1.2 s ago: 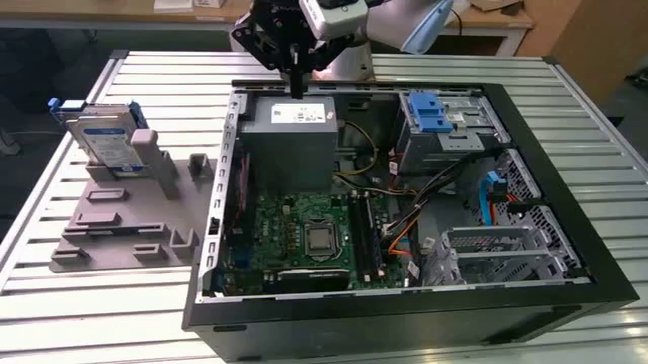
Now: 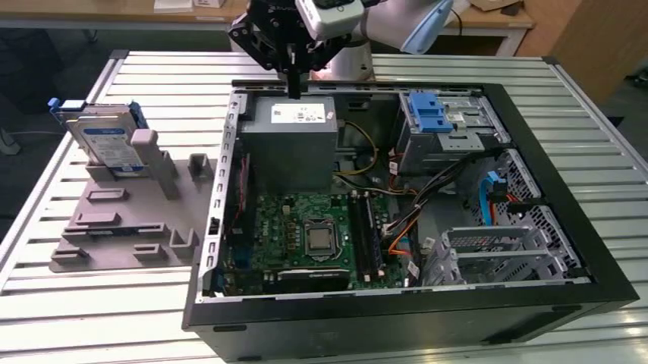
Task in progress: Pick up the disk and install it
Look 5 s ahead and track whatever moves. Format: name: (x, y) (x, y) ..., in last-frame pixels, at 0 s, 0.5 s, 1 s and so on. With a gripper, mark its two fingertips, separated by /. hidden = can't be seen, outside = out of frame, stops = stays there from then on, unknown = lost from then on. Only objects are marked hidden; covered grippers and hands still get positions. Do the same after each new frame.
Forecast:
gripper: (298, 97)/(297, 97) (296, 97)/(296, 97) (295, 97)/(295, 97) (294, 97)/(293, 97) (291, 97)/(290, 97) (287, 97)/(287, 97) (285, 95)/(285, 95) stops

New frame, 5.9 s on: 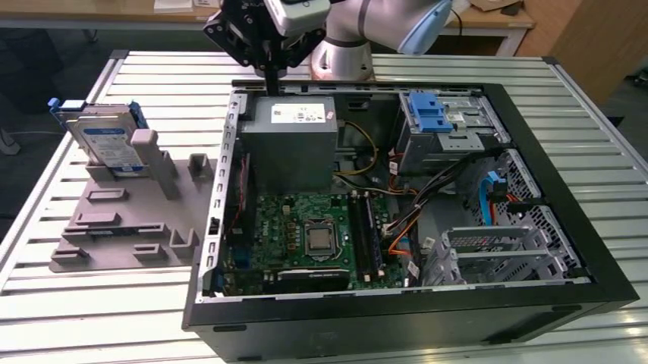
gripper: (277, 94)/(277, 94) (274, 94)/(274, 94) (271, 94)/(271, 94) (269, 94)/(268, 94) (267, 94)/(266, 94) (265, 93)/(265, 93) (263, 92)/(262, 92) (262, 92)/(262, 92) (262, 92)/(261, 92) (259, 92)/(258, 92) (256, 92)/(255, 92)

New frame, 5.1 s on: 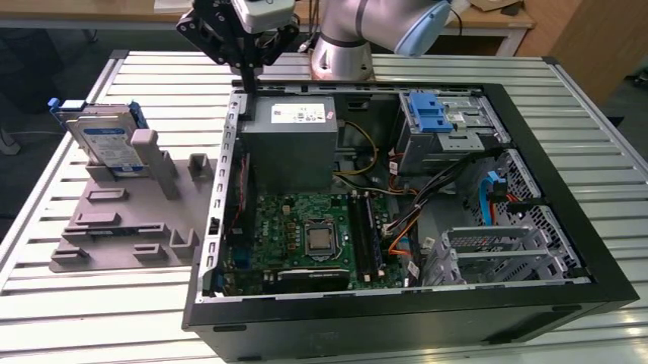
gripper: (256, 92)/(255, 92) (254, 93)/(254, 93) (252, 93)/(252, 93) (251, 93)/(250, 93) (250, 93)/(249, 93) (248, 93)/(248, 93) (247, 94)/(247, 93) stops

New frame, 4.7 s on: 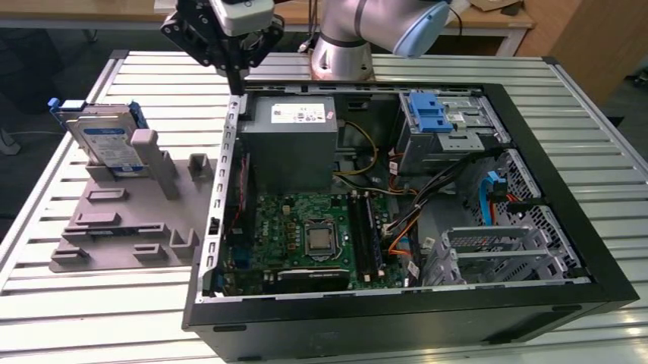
gripper: (243, 94)/(242, 94) (241, 94)/(241, 94) (240, 95)/(240, 95) (239, 95)/(239, 95) (238, 95)/(238, 95) (237, 95)/(237, 95) (236, 95)/(236, 95) (235, 95)/(235, 95) (234, 95)/(234, 95) stops

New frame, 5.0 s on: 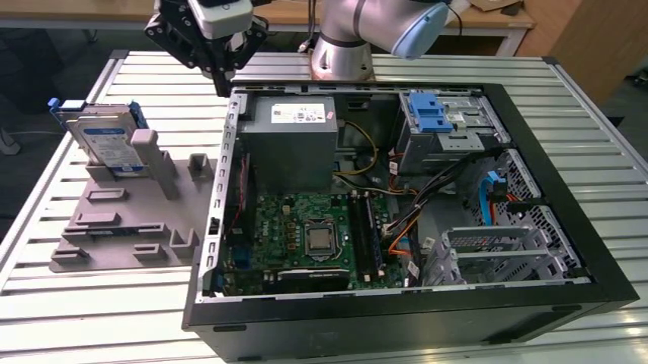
gripper: (229, 96)/(229, 96) (229, 96)/(228, 96) (228, 96)/(227, 96) (214, 98)/(214, 98) (214, 98)/(213, 98) (213, 98)/(212, 98) (211, 98)/(211, 98) (210, 98)/(210, 98) (209, 98)/(209, 98) stops

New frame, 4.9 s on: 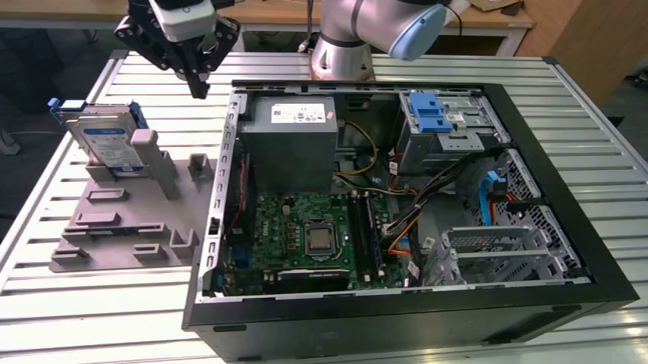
gripper: (205, 98)/(205, 98) (202, 98)/(202, 98) (202, 98)/(201, 98) (202, 97)/(201, 97) (201, 97)/(201, 97) (199, 96)/(198, 96) (198, 95)/(197, 95) (197, 95)/(197, 95) (197, 94)/(197, 94) (197, 92)/(196, 92) (191, 89)/(191, 89)

